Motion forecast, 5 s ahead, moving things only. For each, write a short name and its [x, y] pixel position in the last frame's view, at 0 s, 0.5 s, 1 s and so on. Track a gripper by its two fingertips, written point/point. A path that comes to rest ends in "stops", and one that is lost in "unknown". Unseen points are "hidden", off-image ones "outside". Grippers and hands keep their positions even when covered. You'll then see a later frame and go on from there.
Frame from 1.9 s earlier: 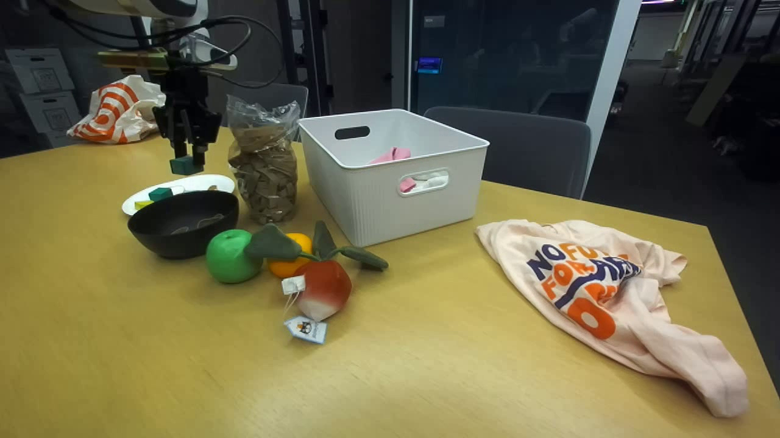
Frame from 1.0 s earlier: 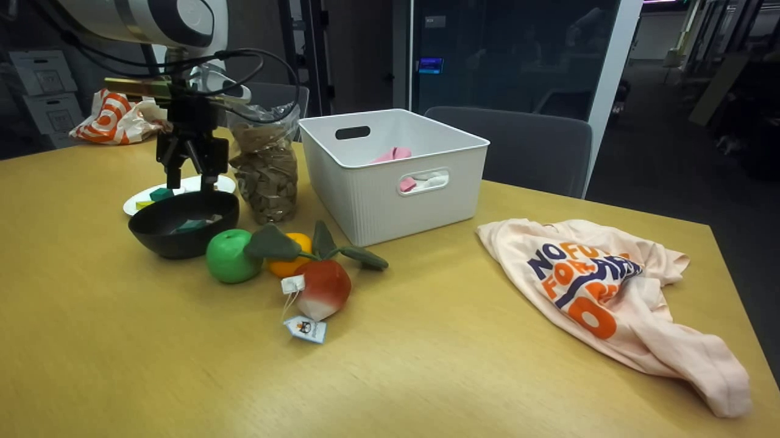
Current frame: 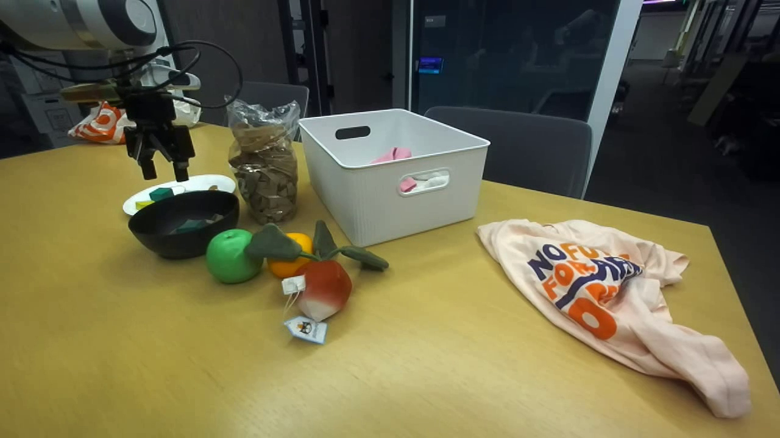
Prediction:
teal block: hidden hidden hidden hidden hidden [195, 188] [200, 174] [204, 164] hidden hidden hidden
gripper: [183, 181]/[153, 180] [191, 184]/[158, 184] [202, 193]/[166, 194] [208, 200]/[177, 200] [203, 198]/[188, 199] [204, 189]/[188, 188] [207, 157]/[190, 155] [206, 183]/[189, 180] [204, 186]/[166, 181] [144, 175]/[93, 173] [143, 176]/[94, 178]

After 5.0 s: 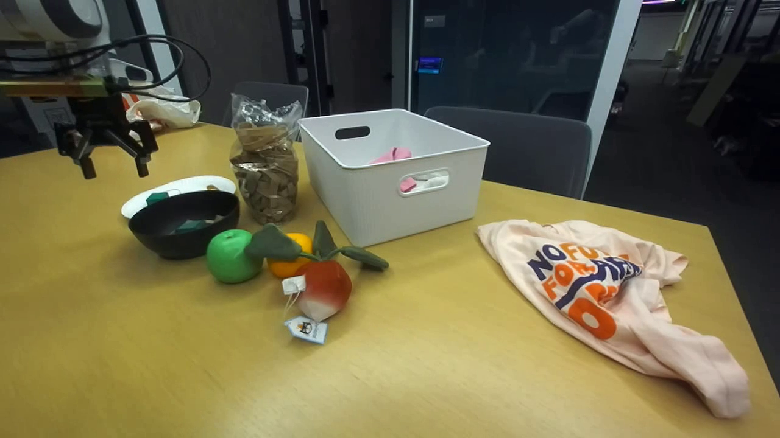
teal block: [157, 201] [157, 201] [157, 201] [162, 198] [165, 195] [172, 173] [178, 152] [177, 173] [174, 209] [169, 228] [168, 229]
gripper: [143, 176]/[94, 178] [170, 184]/[126, 186] [185, 193]/[143, 194] [192, 202]/[159, 203] [193, 200]/[161, 201] [201, 178]/[169, 178] [211, 153]/[179, 152] [199, 171]/[165, 167] [202, 195]/[167, 189] [199, 195]/[158, 187] [184, 177]/[142, 169]

